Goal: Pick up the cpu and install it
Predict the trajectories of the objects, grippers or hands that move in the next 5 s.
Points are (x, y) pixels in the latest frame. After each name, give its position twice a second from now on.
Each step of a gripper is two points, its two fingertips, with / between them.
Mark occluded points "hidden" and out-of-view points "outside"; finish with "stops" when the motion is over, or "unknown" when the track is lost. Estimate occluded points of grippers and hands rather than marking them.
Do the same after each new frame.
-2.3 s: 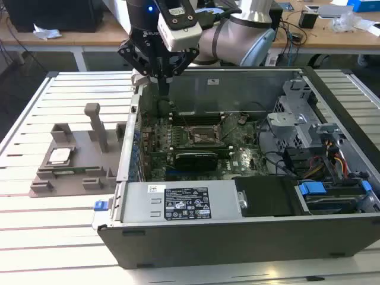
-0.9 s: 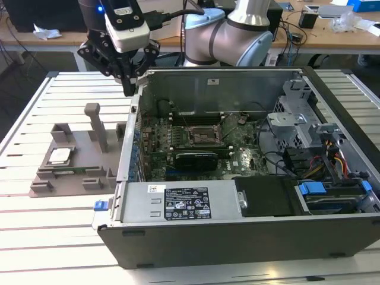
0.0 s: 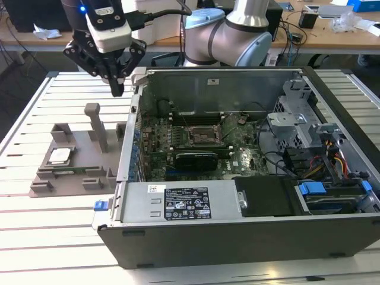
black robot gripper: (115, 96)/(119, 96) (107, 97)/(111, 96) (99, 97)/(103, 96) (91, 97)/(95, 97) (83, 97)/(87, 97) (77, 97)/(81, 97) (71, 97)/(75, 97) (65, 97)/(69, 97) (60, 97)/(65, 97) (56, 97)/(60, 97) (52, 97)/(56, 97)

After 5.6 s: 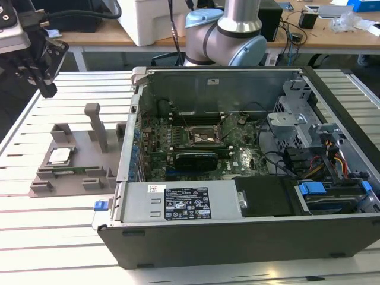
black robot gripper: (47, 97)/(51, 97) (42, 97)/(46, 97) (37, 97)/(41, 97) (31, 98)/(35, 97) (24, 98)/(28, 97) (19, 98)/(23, 98) (15, 98)/(19, 98) (13, 99)/(17, 98) (12, 99)/(16, 98) (12, 99)/(16, 98) (8, 99)/(21, 98)

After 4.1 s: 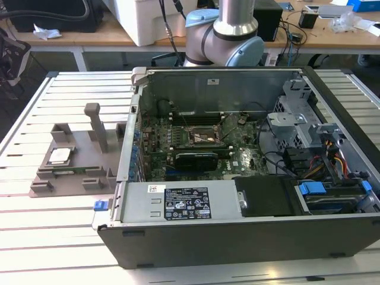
black robot gripper: (12, 99)/(16, 98) (11, 99)/(17, 98) (6, 99)/(23, 98) (0, 100)/(30, 98) (0, 101)/(30, 99) (0, 102)/(31, 100) (0, 103)/(31, 101) (0, 105)/(31, 103) (1, 106)/(32, 104) stops

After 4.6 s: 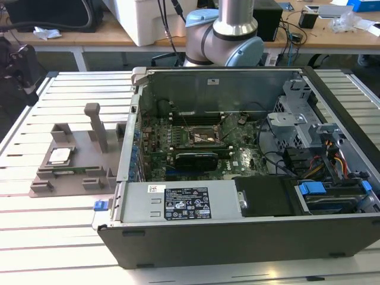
black robot gripper: (1, 107)/(33, 106) (2, 109)/(33, 107) (2, 110)/(34, 108) (3, 111)/(35, 109) (4, 113)/(35, 110) (5, 114)/(36, 111) (6, 116)/(37, 113) (7, 118)/(38, 115) (9, 120)/(39, 117) (11, 121)/(41, 119) (13, 123)/(42, 120)

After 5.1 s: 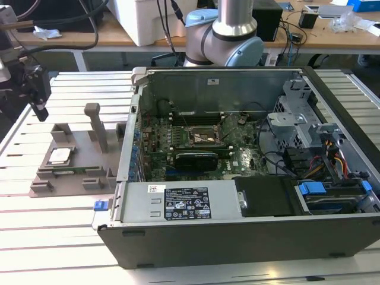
black robot gripper: (14, 123)/(43, 121) (16, 125)/(44, 123) (17, 127)/(46, 125) (19, 129)/(47, 126) (19, 130)/(48, 128) (21, 132)/(49, 130) (22, 133)/(50, 131) (23, 135)/(50, 133) (24, 136)/(51, 134) (25, 137)/(52, 135) (26, 139)/(53, 137)

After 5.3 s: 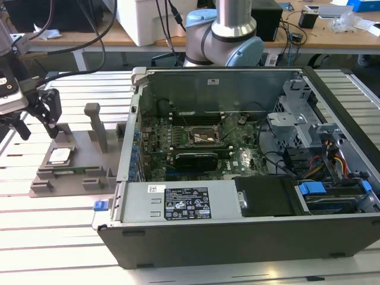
black robot gripper: (27, 140)/(53, 138) (28, 141)/(55, 140) (31, 143)/(57, 141) (36, 145)/(61, 143) (39, 149)/(63, 146) (41, 152)/(65, 150) (43, 154)/(66, 152) (45, 156)/(68, 154) (46, 158)/(69, 156) stops

